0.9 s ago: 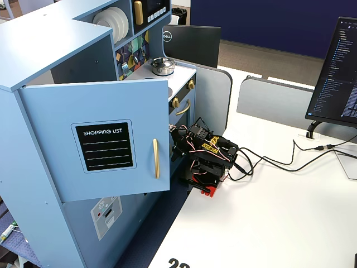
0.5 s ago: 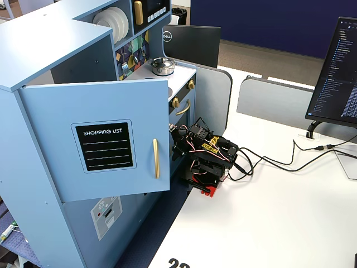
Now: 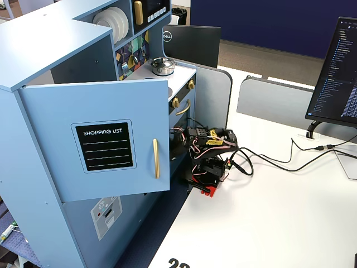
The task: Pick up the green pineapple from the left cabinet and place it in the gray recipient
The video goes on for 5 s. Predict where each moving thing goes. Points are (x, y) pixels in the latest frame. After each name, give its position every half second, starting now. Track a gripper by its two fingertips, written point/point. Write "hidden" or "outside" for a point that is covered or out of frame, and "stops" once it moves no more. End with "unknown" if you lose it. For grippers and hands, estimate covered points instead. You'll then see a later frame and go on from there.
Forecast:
black robot gripper: (150, 156)/(151, 159) (142, 136)/(143, 145) (133, 134)/(135, 146) (125, 133)/(127, 146) (119, 135)/(121, 146) (118, 137)/(119, 145) (125, 121)/(125, 128) (137, 96)/(134, 101) (144, 83)/(138, 88) (142, 90)/(136, 96) (145, 110)/(140, 116)

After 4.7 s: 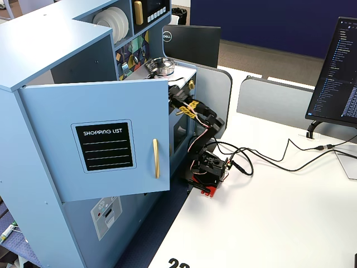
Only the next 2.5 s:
black robot gripper: (141, 93)/(134, 100) (147, 122)/(143, 127) (153, 151)/(152, 153) (156, 156)/(156, 158) (159, 156)/(158, 158) (160, 156)/(159, 157)

